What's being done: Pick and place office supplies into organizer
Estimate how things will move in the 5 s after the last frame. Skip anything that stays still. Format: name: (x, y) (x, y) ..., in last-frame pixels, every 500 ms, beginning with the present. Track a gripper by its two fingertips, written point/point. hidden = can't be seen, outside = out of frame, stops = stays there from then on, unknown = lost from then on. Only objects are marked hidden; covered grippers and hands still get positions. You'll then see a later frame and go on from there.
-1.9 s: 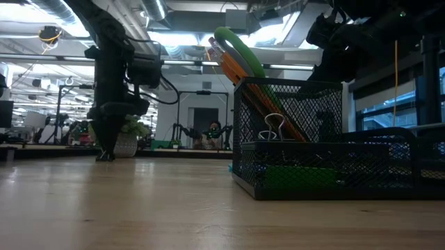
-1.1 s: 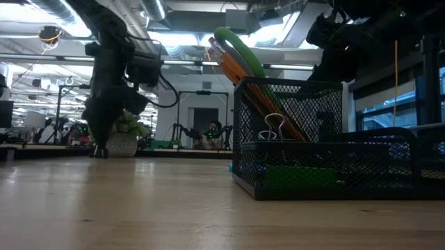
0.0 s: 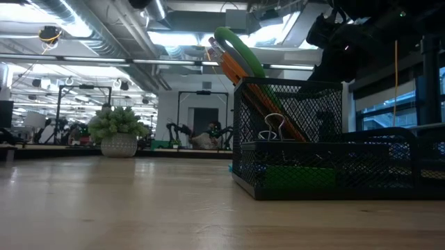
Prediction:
black binder clip: hidden hidden hidden (280, 87) (281, 112) (280, 129) (279, 134) (273, 136) (270, 137) stops
binder clip with silver handles: (275, 138) (275, 138) (275, 138) (275, 138) (277, 142) (281, 152) stops
robot's left gripper: outside outside outside (272, 73)/(272, 73) (263, 106)/(263, 106) (271, 126)/(272, 126) (267, 135)/(270, 134) (263, 137)/(273, 135) (236, 109)/(243, 107) (187, 92)/(191, 87) (196, 120)/(198, 122)

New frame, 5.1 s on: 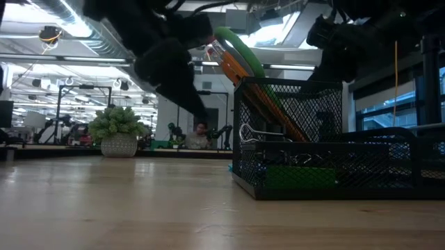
robot's left gripper: (205, 118)/(205, 120) (224, 119)/(220, 121) (251, 146)/(247, 148) (246, 168)/(246, 168) (238, 164)/(238, 164) (240, 160)/(240, 161) (241, 134)/(243, 134) (223, 144)/(225, 145) (221, 160)/(223, 161) (231, 164)/(233, 165) (234, 163)/(237, 164)
robot's right gripper: (297, 100)/(295, 105) (297, 101)/(294, 105) (292, 105)/(292, 108) (292, 106)/(293, 108) (292, 106)/(293, 108) (299, 115)/(297, 114) (283, 145)/(278, 139) (270, 167)/(266, 158) (267, 171)/(263, 161) (268, 171)/(263, 159) (264, 171)/(258, 159)

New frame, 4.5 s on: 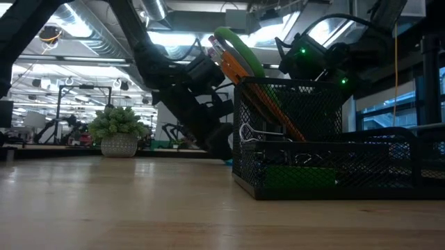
blue sticky note pad: (252, 163) (252, 163) (252, 162) (252, 162) (253, 157) (267, 132) (310, 72) (353, 69) (396, 86) (404, 129) (402, 151)
robot's left gripper: (231, 164)/(233, 165) (234, 163)/(237, 164) (234, 163)/(236, 164) (234, 163)/(236, 164) (233, 163)/(236, 164) (225, 161)/(228, 161) (231, 163)/(234, 163) (221, 171)/(224, 171) stops
robot's right gripper: (268, 171)/(263, 159) (264, 171)/(258, 159) (254, 165)/(251, 153) (253, 163)/(250, 154) (251, 158)/(251, 157) (265, 126)/(265, 126) (311, 77)/(310, 77) (354, 69)/(354, 68) (400, 88)/(399, 87) (398, 133)/(397, 132) (383, 155)/(382, 154)

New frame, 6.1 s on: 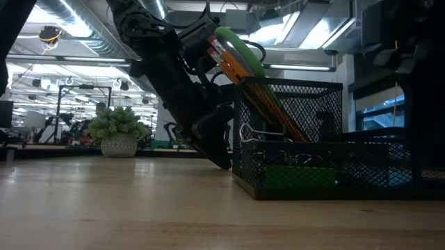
robot's left gripper: (222, 170)/(226, 171) (210, 151)/(213, 151) (220, 54)/(223, 52) (199, 1)/outside (156, 16)/(157, 12) (131, 34)/(131, 29) (117, 46)/(117, 42) (118, 63)/(118, 60) (119, 65)/(119, 64) stops
robot's right gripper: (433, 176)/(410, 162) (412, 97)/(395, 94) outside (335, 2)/(328, 12) (351, 24)/(346, 33) (356, 37)/(352, 46) (356, 46)/(354, 53) (354, 55)/(354, 62) (345, 72)/(345, 79) stops

